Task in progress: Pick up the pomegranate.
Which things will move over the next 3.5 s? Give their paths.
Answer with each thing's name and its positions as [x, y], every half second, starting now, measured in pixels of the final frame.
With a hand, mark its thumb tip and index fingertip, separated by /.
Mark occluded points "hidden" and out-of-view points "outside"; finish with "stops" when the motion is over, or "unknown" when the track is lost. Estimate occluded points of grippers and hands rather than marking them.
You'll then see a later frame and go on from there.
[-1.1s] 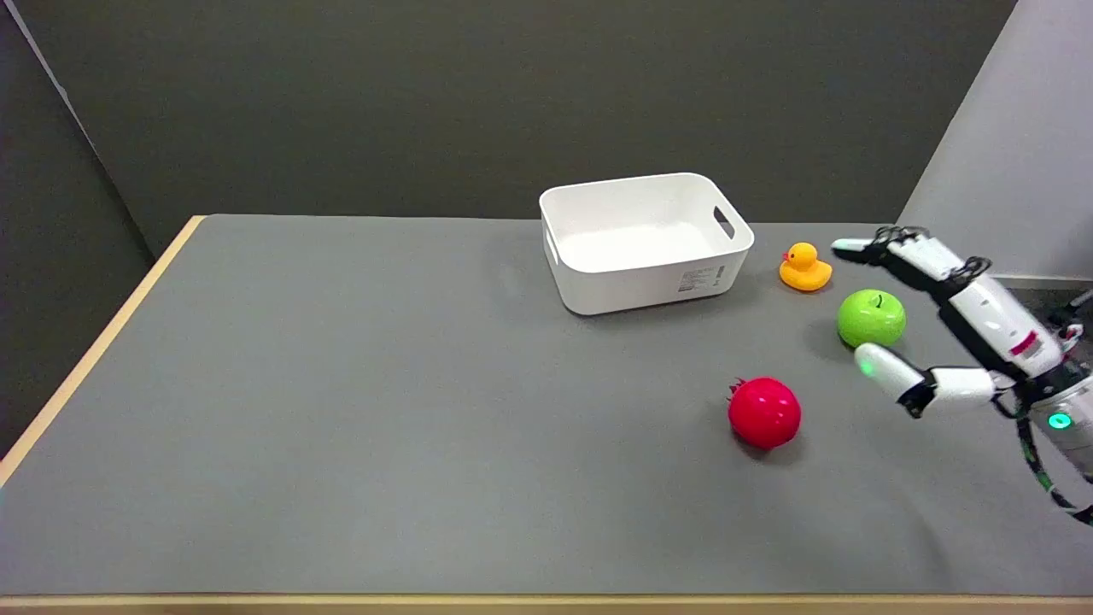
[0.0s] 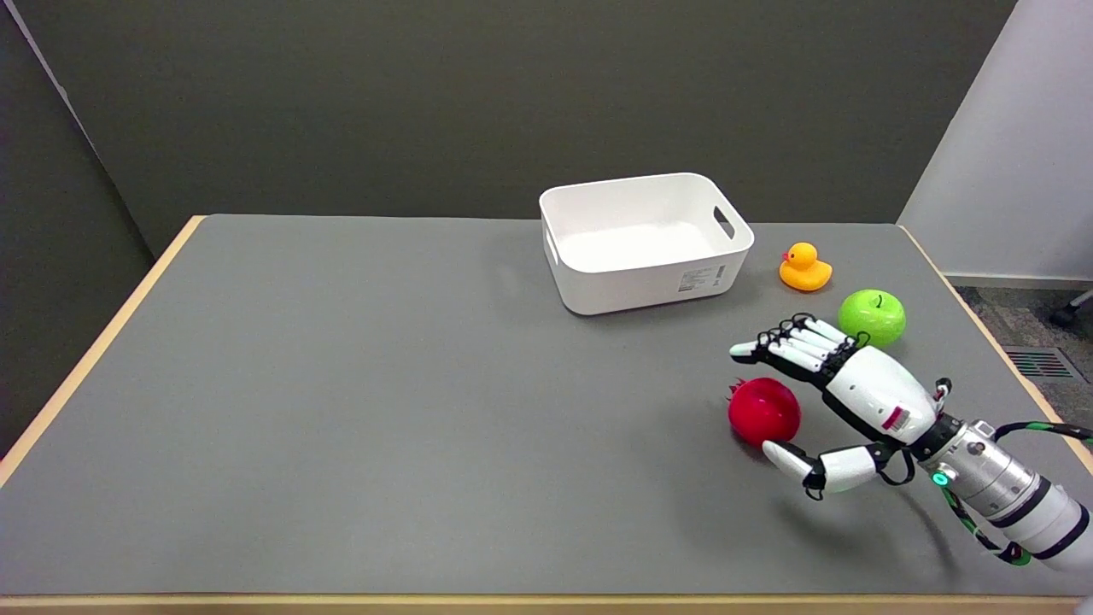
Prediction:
red pomegranate: [763, 413] [763, 413] [763, 413] [764, 409] [765, 409] [763, 413] [758, 342] [743, 195]
white robot hand: [765, 446]/[733, 354] [762, 450]/[730, 360] [760, 446]/[729, 359] [760, 444]/[730, 369] [757, 448]/[735, 378] [748, 461]/[745, 383] [740, 389]/[741, 309] [714, 241]/[731, 161]

